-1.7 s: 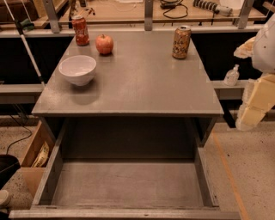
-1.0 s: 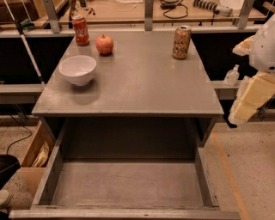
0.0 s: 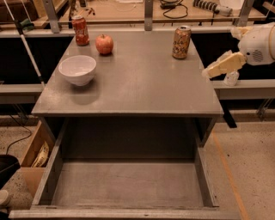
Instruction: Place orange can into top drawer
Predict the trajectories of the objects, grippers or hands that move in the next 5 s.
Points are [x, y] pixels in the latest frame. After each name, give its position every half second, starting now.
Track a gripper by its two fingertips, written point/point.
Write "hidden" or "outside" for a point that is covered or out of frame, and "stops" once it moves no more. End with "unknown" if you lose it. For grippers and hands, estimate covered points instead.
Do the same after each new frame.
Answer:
orange can: [181, 42] [181, 42] [181, 42] [181, 42] [181, 42] [181, 42] [181, 42] [181, 42] [181, 41] [181, 41] [186, 36]
robot gripper: [205, 74]/[232, 31] [200, 72]/[231, 36] [195, 70]/[227, 39] [186, 65]/[217, 40] [174, 56]/[202, 41] [171, 53]/[199, 40] [170, 49]/[195, 37] [170, 45]/[191, 34] [173, 41]/[187, 35] [173, 40]/[186, 34] [178, 36]/[192, 29]

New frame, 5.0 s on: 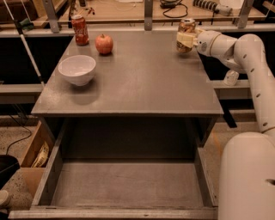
orange can: [186, 36] [204, 22] [218, 20] [231, 23] [219, 40] [202, 66] [198, 94] [196, 110] [181, 117] [157, 129] [133, 136]
robot gripper: [178, 36]/[192, 29] [194, 23]/[211, 15] [207, 21]/[226, 12] [218, 25]/[239, 14] [206, 44]/[228, 31] [189, 70]/[211, 56] [186, 96]/[207, 83] [184, 113]/[205, 99] [170, 122]/[189, 107] [147, 136]/[162, 118] [125, 145]/[136, 125]

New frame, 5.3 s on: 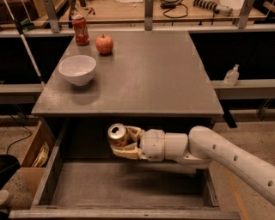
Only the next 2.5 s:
orange can: [119, 140] [109, 145] [99, 150] [92, 154] [91, 155] [92, 159]
robot gripper: [112, 149]/[122, 128] [102, 154]/[110, 133] [92, 158]/[99, 138] [85, 162]/[91, 142] [84, 162]/[91, 142] [84, 173]/[87, 144]

